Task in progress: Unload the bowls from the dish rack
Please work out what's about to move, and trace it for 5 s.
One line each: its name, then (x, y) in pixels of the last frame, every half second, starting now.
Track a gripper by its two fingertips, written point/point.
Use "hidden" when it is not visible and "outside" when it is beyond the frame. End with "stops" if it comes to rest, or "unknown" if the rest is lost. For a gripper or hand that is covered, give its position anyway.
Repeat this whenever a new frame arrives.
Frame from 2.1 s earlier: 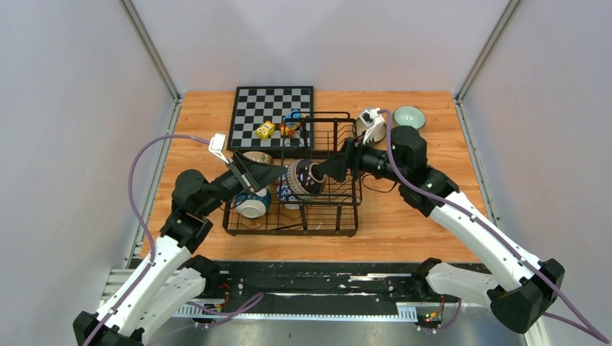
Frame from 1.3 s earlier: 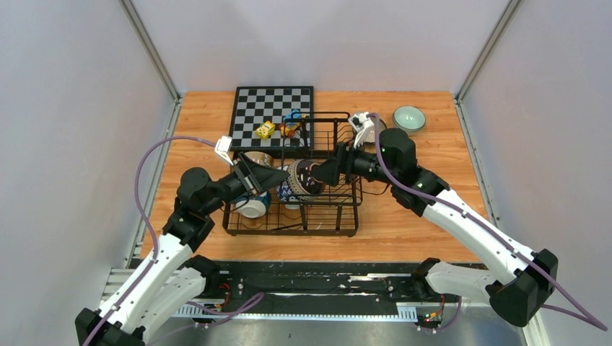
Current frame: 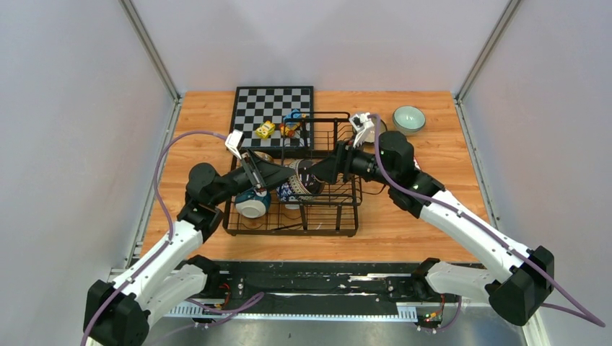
dark patterned bowl with beige interior: (305, 178) (306, 177) (306, 175) (311, 170) (316, 164) (322, 150) (329, 139) (330, 179) (326, 223) (325, 246) (326, 253)
robot's left gripper: (295, 175)/(295, 171) (300, 176)/(300, 172) (305, 175)/(305, 173) (308, 174)/(308, 173) (315, 169)/(315, 168) (324, 150)/(323, 150) (330, 133)/(331, 133) (333, 196)/(333, 199) (327, 244)/(326, 247) (318, 264)/(316, 266) (316, 268)/(315, 270)
robot's right gripper: (308, 170)/(319, 164) (311, 170)/(321, 164) (313, 173)/(324, 168) (315, 176)/(326, 170) (325, 179)/(338, 172) (342, 175)/(357, 166) (389, 161)/(409, 152) (389, 164)/(409, 154) (379, 185)/(394, 174) (367, 200)/(379, 188) (349, 229)/(361, 213)

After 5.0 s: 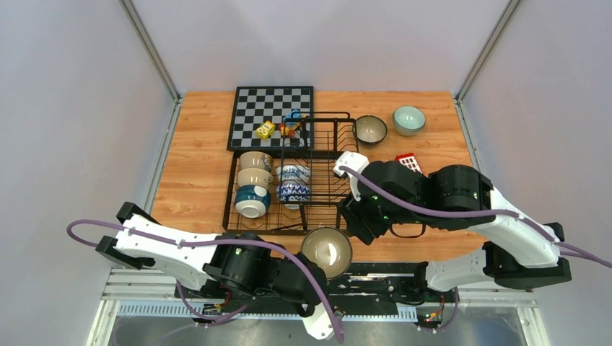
dark patterned bowl with beige interior: (326, 253) (328, 256) (331, 259) (333, 259) (338, 246) (356, 178) (396, 135) (406, 112) (394, 109) (383, 112) (374, 117)
robot's left gripper: (316, 268)/(315, 270) (319, 277)/(318, 279) (321, 277)/(319, 279) (323, 277)/(321, 279) (336, 252)/(317, 284) (334, 210)/(336, 251) (291, 129)/(321, 158) (211, 142)/(249, 145) (211, 166)/(245, 166) (215, 172)/(248, 173) (216, 176)/(248, 177)
robot's right gripper: (349, 230)/(361, 214) (344, 238)/(354, 225) (344, 242)/(350, 233) (344, 243)/(345, 241) (348, 233)/(348, 233) (373, 162)/(373, 162) (419, 116)/(419, 116) (420, 121)/(420, 121) (406, 120)/(406, 120) (395, 125)/(395, 125) (385, 125)/(385, 125)

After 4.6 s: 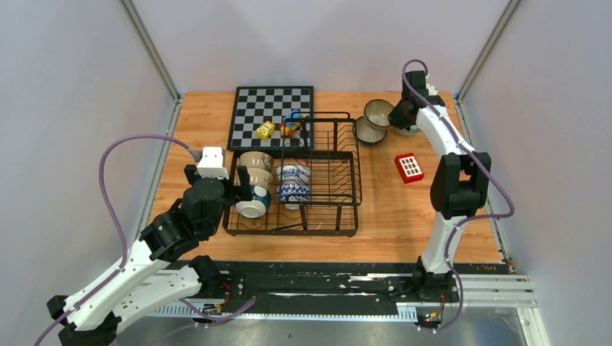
dark patterned bowl with beige interior: (380, 114) (371, 118) (368, 123) (368, 126) stops
robot's left gripper: (215, 173)/(248, 174) (216, 177)/(249, 178) (219, 178)/(251, 180) (221, 178)/(253, 180) (222, 179)/(254, 181) (222, 179)/(254, 181) stops
robot's right gripper: (392, 123)/(392, 123) (383, 126)/(383, 127) (380, 131)/(380, 131) (381, 132)/(381, 132) (380, 132)/(381, 133) (379, 131)/(382, 133) (379, 130)/(384, 132) (381, 126)/(385, 128) (382, 126)/(385, 128) (383, 128)/(386, 130) (383, 132)/(384, 132)

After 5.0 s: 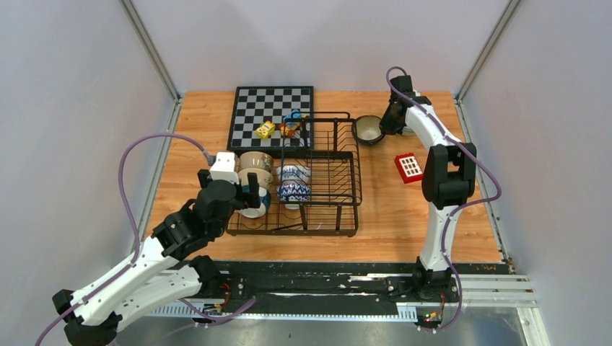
robot's right gripper: (383, 132)/(384, 133) (382, 134)/(383, 134) (382, 134)/(382, 134) (383, 134)/(383, 134) (383, 132)/(384, 132) (383, 133)/(383, 133) (383, 133)/(384, 133) (385, 127)/(390, 131) (382, 120)/(390, 122) (383, 126)/(388, 128) (383, 130)/(384, 130)

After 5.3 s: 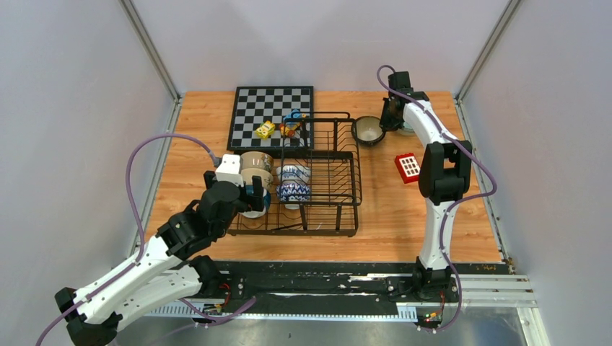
robot's left gripper: (232, 184)/(262, 187) (232, 184)/(263, 187) (233, 184)/(264, 187) (235, 184)/(265, 187) (235, 184)/(265, 187) (230, 171)/(261, 175) (232, 174)/(261, 172) (222, 185)/(250, 178) (214, 194)/(237, 184) (217, 195)/(233, 187) (232, 195)/(237, 192)
robot's right gripper: (383, 130)/(383, 130) (383, 131)/(383, 131) (383, 133)/(383, 133) (380, 131)/(385, 133) (383, 115)/(393, 120) (393, 124)/(406, 129) (383, 195)/(393, 199) (365, 209)/(375, 212) (366, 209)/(375, 211) (363, 210)/(373, 213) (354, 209)/(363, 213)

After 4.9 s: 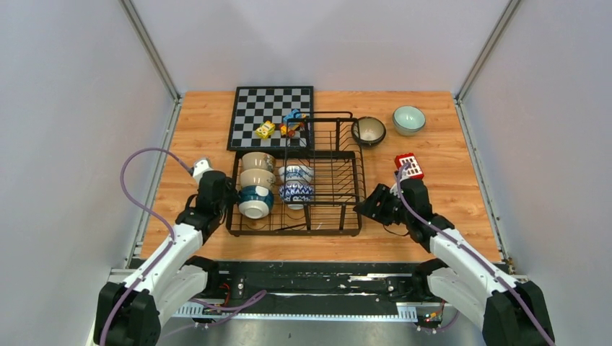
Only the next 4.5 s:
black wire dish rack: (298, 180) (306, 181) (314, 183) (315, 183) (315, 183) (315, 183) (315, 183) (315, 183) (316, 180) (318, 177)
teal and white bowl: (255, 203) (261, 205) (269, 210) (271, 211) (270, 211) (270, 211) (270, 211) (270, 211) (272, 210) (274, 208)
beige bowl: (257, 182) (262, 184) (268, 189) stops
blue zigzag patterned bowl: (296, 194) (302, 196) (309, 198) (309, 198) (309, 198) (309, 198) (309, 198) (309, 198) (310, 196) (312, 193)
robot's left gripper: (231, 193)/(236, 190) (238, 203)/(239, 202) (245, 210)/(246, 209) (238, 215)/(251, 209) (221, 193)/(247, 183) (224, 165)/(252, 160) (227, 171)/(254, 165) (225, 179)/(251, 170) (224, 183)/(250, 174) (226, 184)/(252, 176)
robot's right gripper: (355, 208)/(364, 213) (360, 210)/(365, 212) (365, 210)/(375, 214) (377, 212)/(391, 217) (378, 220)/(391, 229) (374, 222)/(385, 231) (364, 227)/(373, 237) (365, 224)/(374, 234) (368, 226)/(376, 233) (375, 211)/(385, 221)

